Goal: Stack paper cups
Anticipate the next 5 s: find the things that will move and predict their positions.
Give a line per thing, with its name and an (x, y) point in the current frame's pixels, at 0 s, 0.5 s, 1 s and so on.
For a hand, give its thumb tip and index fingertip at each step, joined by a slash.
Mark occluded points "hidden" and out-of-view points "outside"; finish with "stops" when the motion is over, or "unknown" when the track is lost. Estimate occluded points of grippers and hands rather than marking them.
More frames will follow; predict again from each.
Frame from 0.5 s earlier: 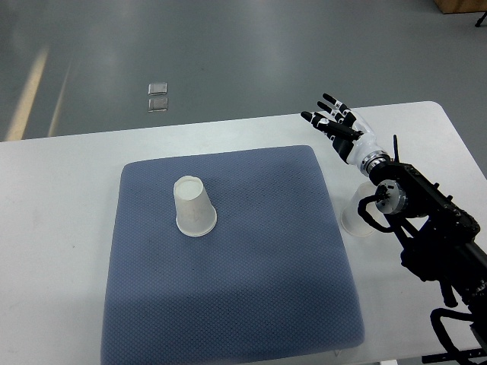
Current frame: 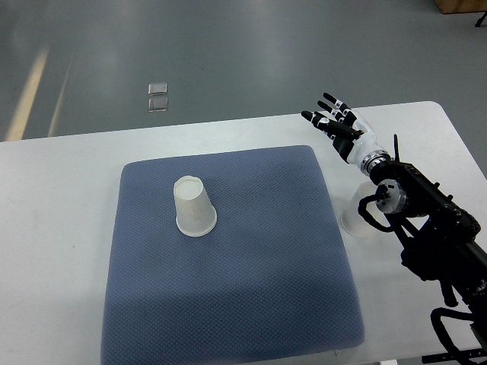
white paper cup: (364, 210) (364, 210) (364, 210) (364, 210) (364, 210) (364, 210) (364, 210) (364, 210) (364, 210) (352, 181) (265, 153)
five-fingered robot hand: (302, 113)/(325, 94) (304, 111)/(326, 91) (306, 108)/(328, 88) (329, 112)/(327, 76) (349, 137)/(330, 95) (366, 178)/(335, 135) (381, 209)/(340, 170) (388, 215)/(349, 179) (378, 214)/(349, 192) (363, 184)/(340, 165) (278, 153)/(250, 134)

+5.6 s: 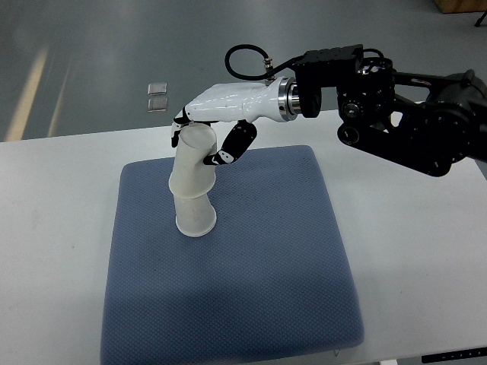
white paper cup: (193, 162) (190, 166) (193, 172) (192, 172) (190, 175) (187, 185) (185, 195) (186, 206) stops
five-fingered robot hand: (205, 160)/(174, 145) (199, 164)/(168, 151) (200, 169)/(169, 158) (200, 169)/(169, 158) (197, 173)/(167, 161) (194, 182)/(164, 171) (194, 192)/(159, 178) (207, 194)/(153, 162) (231, 140)/(197, 92) (274, 98)/(286, 59) (298, 96)/(323, 78)

